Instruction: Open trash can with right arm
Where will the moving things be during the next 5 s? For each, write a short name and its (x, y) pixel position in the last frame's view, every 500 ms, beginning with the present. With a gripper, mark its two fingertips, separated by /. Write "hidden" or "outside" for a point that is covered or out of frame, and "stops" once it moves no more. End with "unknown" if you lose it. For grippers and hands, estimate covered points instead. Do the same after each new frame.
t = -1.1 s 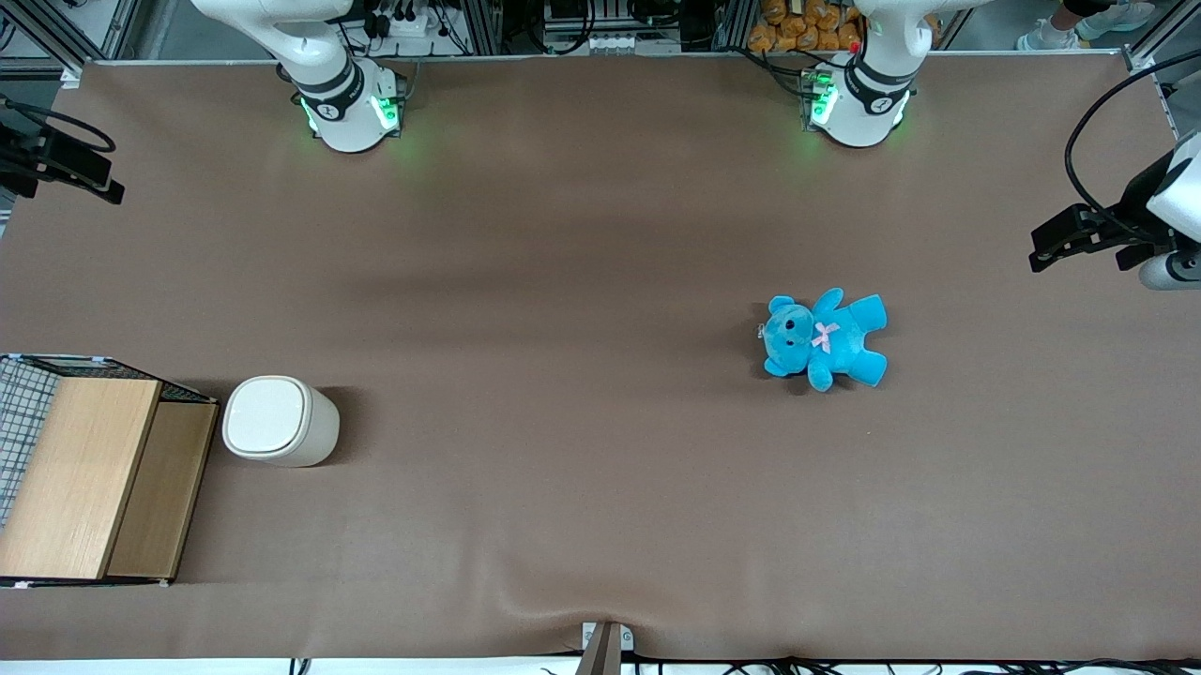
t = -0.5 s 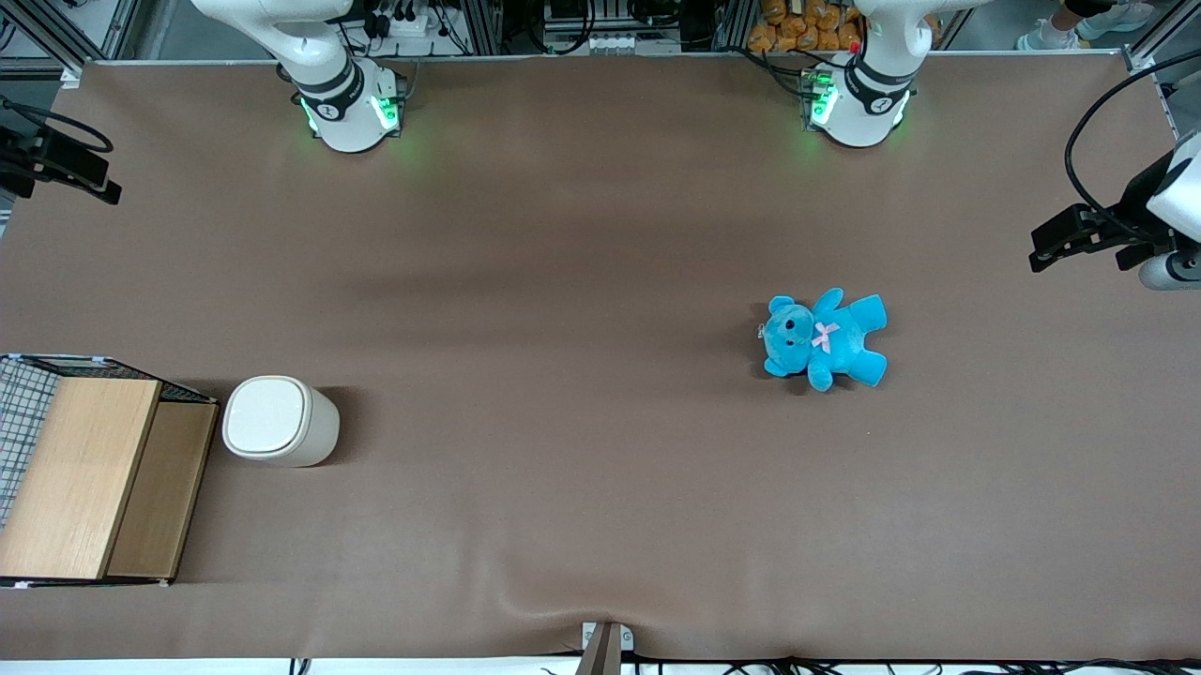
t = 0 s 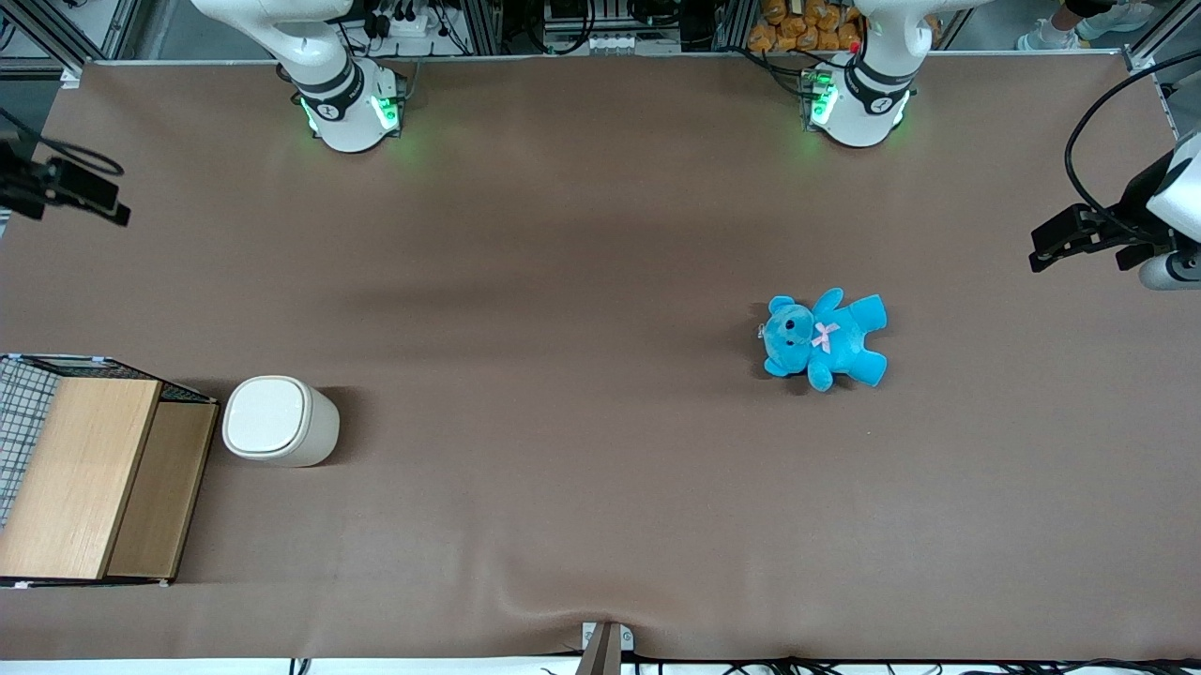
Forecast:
gripper: (51, 217)/(128, 221) (120, 301)/(184, 305) (188, 353)/(208, 354) (209, 387)/(210, 387) (230, 402)/(231, 402) (239, 406)/(239, 406) (240, 406)/(240, 406) (233, 410)/(234, 410) (184, 386)/(184, 386) (116, 330)/(149, 330) (44, 254)/(121, 255)

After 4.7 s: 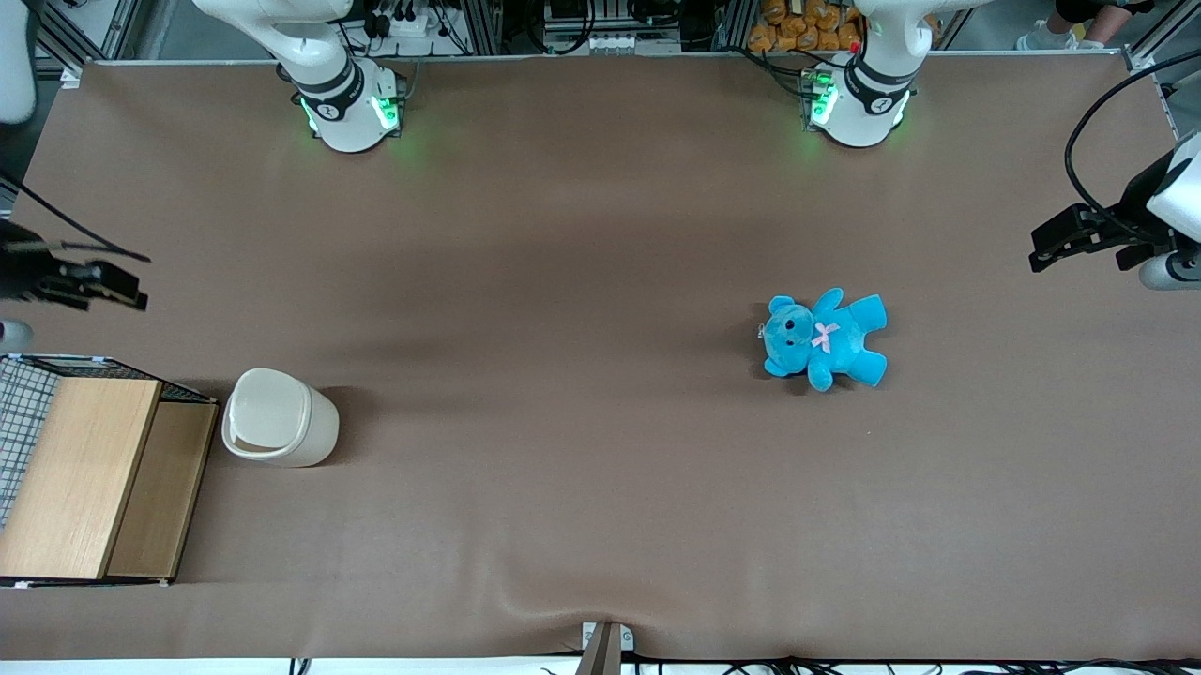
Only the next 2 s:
gripper: (95, 305)/(144, 305) (33, 233)/(110, 235) (0, 164)/(82, 170) stops

